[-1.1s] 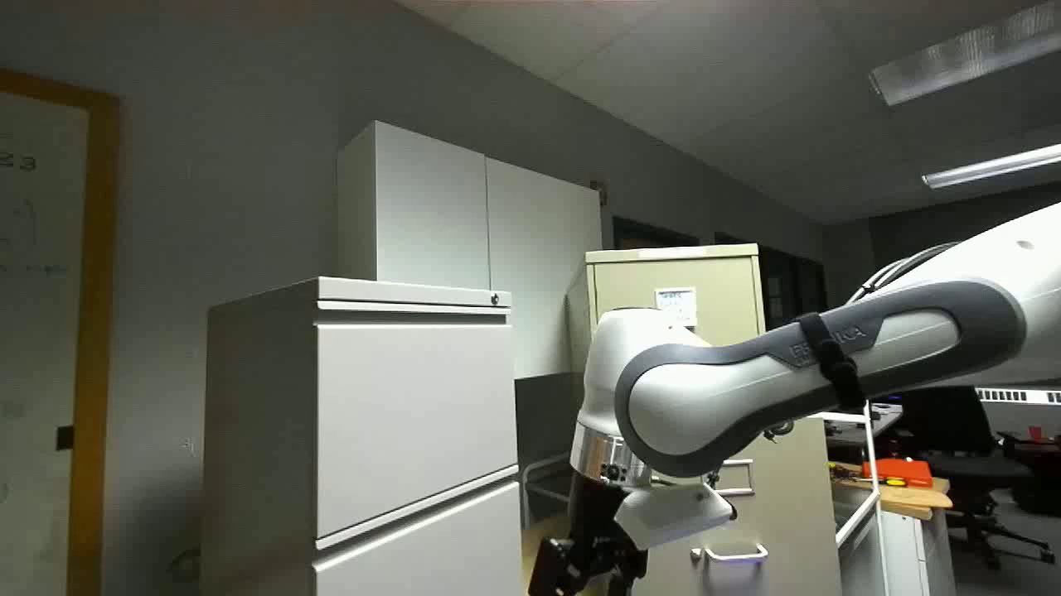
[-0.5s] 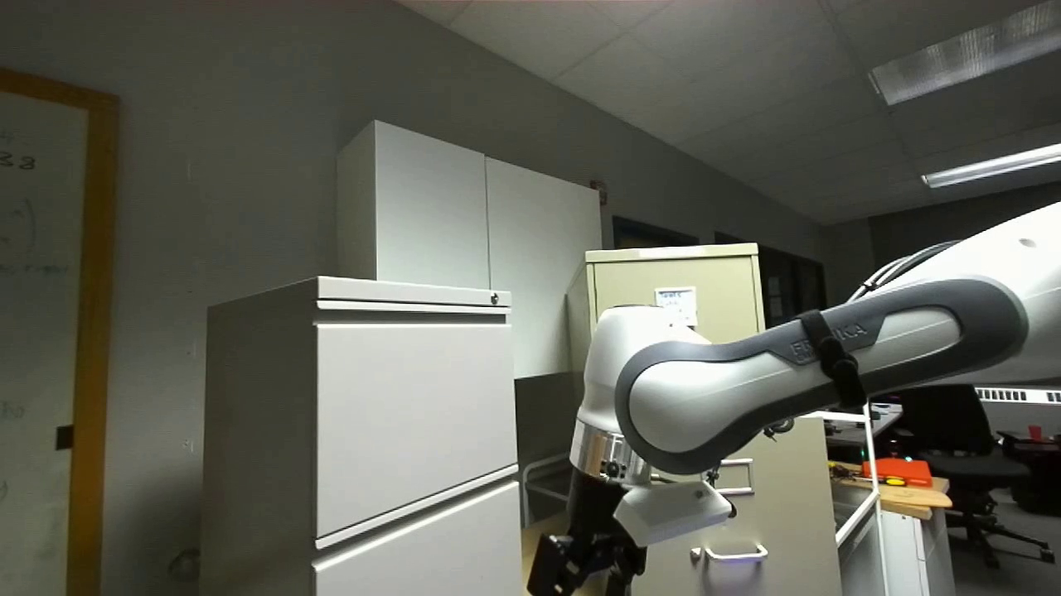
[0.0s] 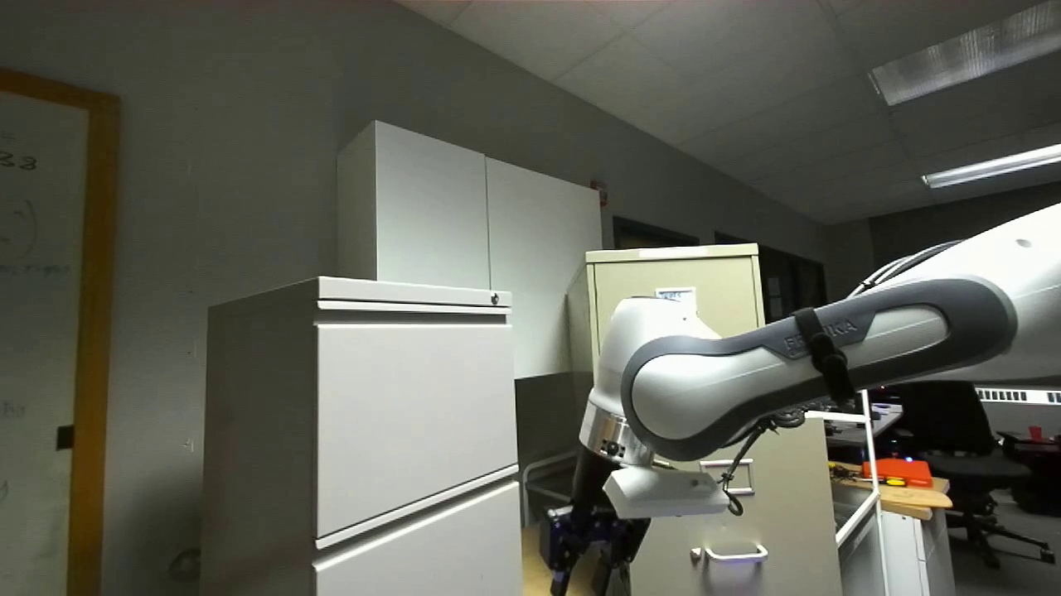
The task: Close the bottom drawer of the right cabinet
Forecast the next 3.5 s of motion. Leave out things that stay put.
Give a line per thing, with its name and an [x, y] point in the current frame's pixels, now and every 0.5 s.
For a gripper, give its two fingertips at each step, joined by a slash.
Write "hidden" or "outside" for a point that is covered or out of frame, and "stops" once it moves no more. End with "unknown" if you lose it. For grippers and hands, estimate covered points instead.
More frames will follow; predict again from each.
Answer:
beige filing cabinet drawer: [723, 520] [723, 520] [723, 520] [723, 520] [719, 514] [708, 500] [699, 488] [693, 480]
gripper: [597, 588]/[559, 592] [612, 553]/[608, 553] [640, 536]/[640, 536] [668, 519]/[667, 519] [667, 507]/[667, 507] [666, 487]/[666, 486] [655, 472]/[655, 472] [644, 468]/[643, 468]

